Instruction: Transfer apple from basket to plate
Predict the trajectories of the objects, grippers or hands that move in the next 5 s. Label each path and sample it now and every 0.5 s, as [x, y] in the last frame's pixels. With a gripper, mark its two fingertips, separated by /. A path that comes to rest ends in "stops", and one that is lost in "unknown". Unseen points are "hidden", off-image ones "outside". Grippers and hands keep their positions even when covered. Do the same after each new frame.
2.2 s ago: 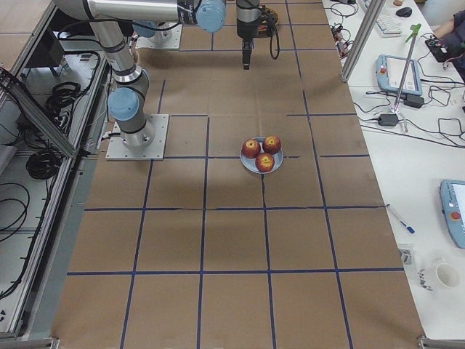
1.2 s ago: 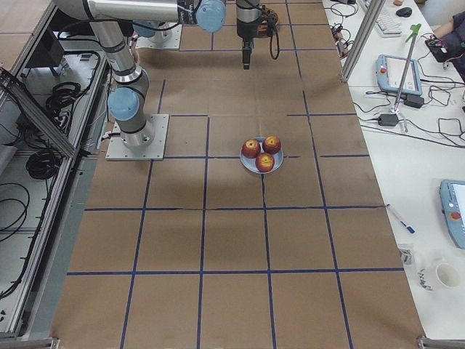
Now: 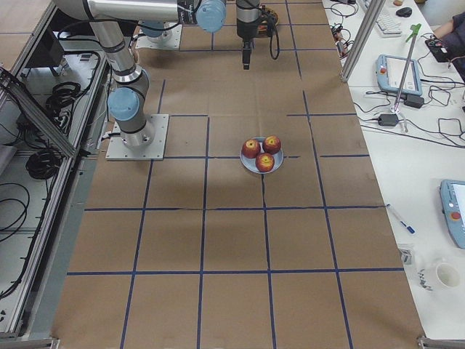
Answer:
robot's left gripper: outside [260, 6]/[255, 14] [262, 15]/[257, 22] [263, 21]/[259, 28] [263, 23]/[260, 27] [264, 22]/[262, 26] [261, 45]/[260, 50] [257, 68]/[256, 74] [257, 73]/[256, 79] [259, 61]/[258, 72] [256, 25]/[254, 34]

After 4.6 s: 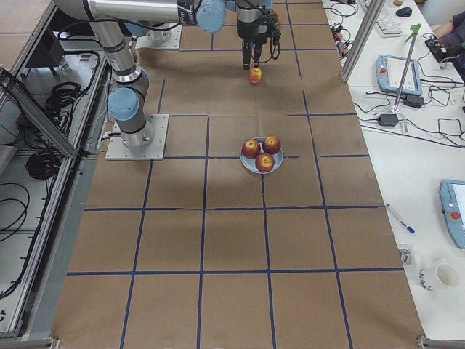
red-yellow apple: [255, 76] [255, 76] [255, 76] [255, 76] [255, 76] [256, 75] [258, 78] [260, 96] [262, 113] [264, 130] [263, 136]
robot's left gripper: [259, 58]/[258, 69] [255, 19]/[252, 29] outside outside stops
robot's right gripper: [248, 55]/[246, 70] [249, 53]/[247, 68] [252, 47]/[250, 61] [254, 52]/[253, 64] [255, 65]/[254, 76] [254, 73]/[253, 83] [259, 73]/[258, 80] [266, 69]/[266, 75] [267, 96]/[268, 104] [261, 129]/[263, 138] [260, 140]/[262, 149]

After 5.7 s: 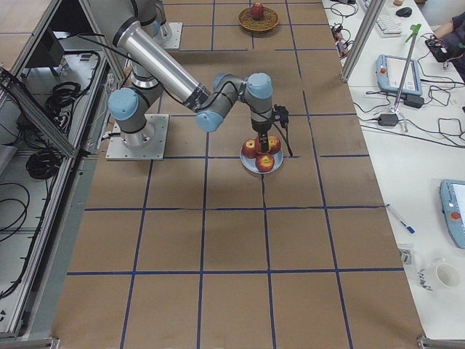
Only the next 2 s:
robot's right gripper: [262, 139]/[264, 153] [268, 114]/[271, 130] [257, 75]/[257, 90] [243, 58]/[243, 72] [243, 55]/[243, 69]

